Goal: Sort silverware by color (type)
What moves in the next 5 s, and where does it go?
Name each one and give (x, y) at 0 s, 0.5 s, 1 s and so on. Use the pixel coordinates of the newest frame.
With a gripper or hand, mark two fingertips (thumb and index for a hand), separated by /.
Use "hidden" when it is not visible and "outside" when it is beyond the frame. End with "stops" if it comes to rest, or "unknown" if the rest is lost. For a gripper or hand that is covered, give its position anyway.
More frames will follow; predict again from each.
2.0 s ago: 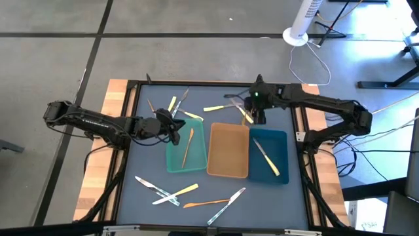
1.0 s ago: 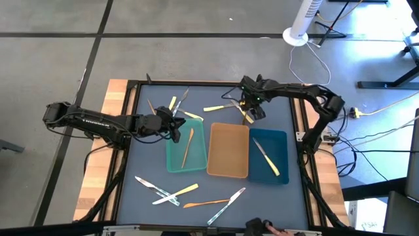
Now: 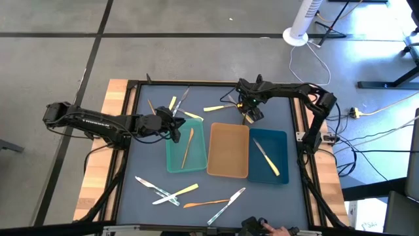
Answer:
wooden knife: (246, 109) (246, 109) (246, 109) (247, 109) (247, 109) (247, 110) (247, 110) (247, 108) (239, 98) (228, 88) (218, 81)
human hand: (270, 234)/(263, 224) (270, 234)/(263, 225) (271, 234)/(264, 226) (271, 235)/(264, 228) (271, 235)/(265, 229) (271, 235)/(265, 230) (272, 235)/(266, 231) (273, 235)/(267, 231) (270, 234)/(264, 227) outside outside
robot's left gripper: (185, 119)/(186, 121) (185, 119)/(186, 120) (185, 119)/(186, 120) (185, 119)/(186, 121) (185, 119)/(186, 121) (185, 119)/(186, 121) (185, 119)/(186, 120) (185, 119)/(186, 120) (185, 118)/(186, 119) (183, 115)/(184, 116) (183, 109)/(184, 110)
robot's right gripper: (249, 113)/(245, 105) (249, 113)/(245, 106) (248, 113)/(246, 109) (248, 113)/(246, 109) (248, 113)/(246, 109) (247, 111)/(247, 111) (247, 111)/(247, 111) (247, 109)/(247, 109) (241, 98)/(241, 98) (229, 86)/(229, 86) (214, 80)/(214, 80)

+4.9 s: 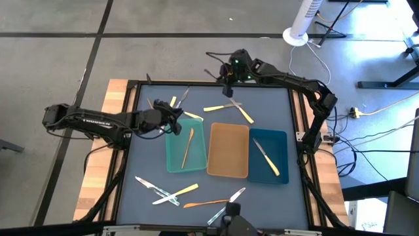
wooden knife: (219, 81) (208, 84) (196, 90) (190, 98) (187, 102) (187, 102) (187, 103) (187, 103) (187, 103) (187, 107) (184, 124)
robot's left gripper: (182, 109)/(184, 110) (184, 105)/(187, 108) (185, 96)/(188, 100) (188, 97)/(190, 102) (189, 99)/(192, 104) (190, 98)/(191, 102) (190, 100)/(191, 101) (190, 100)/(191, 101) (190, 99)/(190, 100) (190, 101)/(191, 102) (189, 122)/(190, 123)
robot's right gripper: (217, 80)/(217, 80) (203, 82)/(203, 81) (191, 84)/(191, 83) (186, 90)/(186, 90) (183, 96)/(183, 95) (183, 96)/(183, 95) (183, 96)/(183, 96) (183, 96)/(184, 96) (183, 98)/(184, 92) (200, 96)/(202, 89) (211, 109)/(213, 102)

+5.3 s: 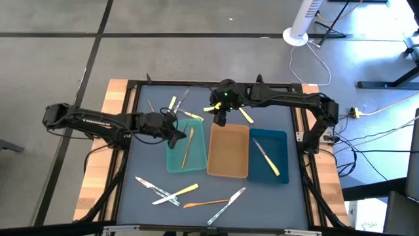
wooden knife: (179, 142) (181, 145) (183, 148) stops
robot's left gripper: (186, 136)/(186, 137) (181, 155)/(182, 155) (181, 158)/(182, 159) (181, 158)/(182, 159) (180, 158)/(181, 158) (180, 158)/(182, 159) (181, 157)/(183, 159) (180, 157)/(183, 159) (182, 152)/(184, 153) (182, 126)/(184, 128) (181, 109)/(183, 111)

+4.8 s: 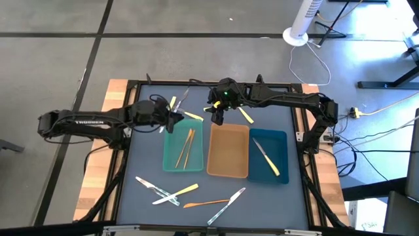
robot's left gripper: (182, 115)/(184, 117) (179, 103)/(181, 106) (177, 91)/(179, 93) stops
robot's right gripper: (206, 110)/(208, 104) (206, 110)/(208, 104) (206, 110)/(208, 104) (206, 109)/(208, 102) (205, 112)/(209, 100) (206, 109)/(210, 97) (225, 98)/(233, 90) (236, 110)/(244, 102) (239, 116)/(247, 109) (240, 119)/(248, 112) (241, 117)/(246, 113)

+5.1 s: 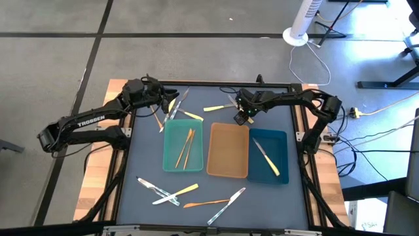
yellow-handled knife: (242, 111) (241, 111) (240, 110) (239, 109) (232, 103) (228, 96) (228, 99) (233, 111) (240, 126) (250, 132) (256, 141)
robot's right gripper: (241, 117)/(245, 113) (242, 116)/(245, 114) (243, 116)/(244, 114) (242, 115)/(244, 114) (235, 108)/(237, 107) (232, 100)/(233, 99) (231, 105)/(232, 103) (238, 118)/(239, 116) (245, 133)/(247, 132) (256, 143)/(258, 142) (260, 152)/(262, 151)

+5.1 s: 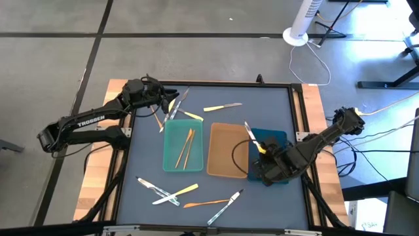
yellow-handled knife: (257, 142) (258, 147) (259, 151) (260, 154) stops
robot's right gripper: (261, 153)/(263, 152) (261, 157)/(262, 156) (261, 160)/(263, 160) (267, 161)/(269, 160) (266, 162)/(268, 161) (265, 163)/(267, 162) stops

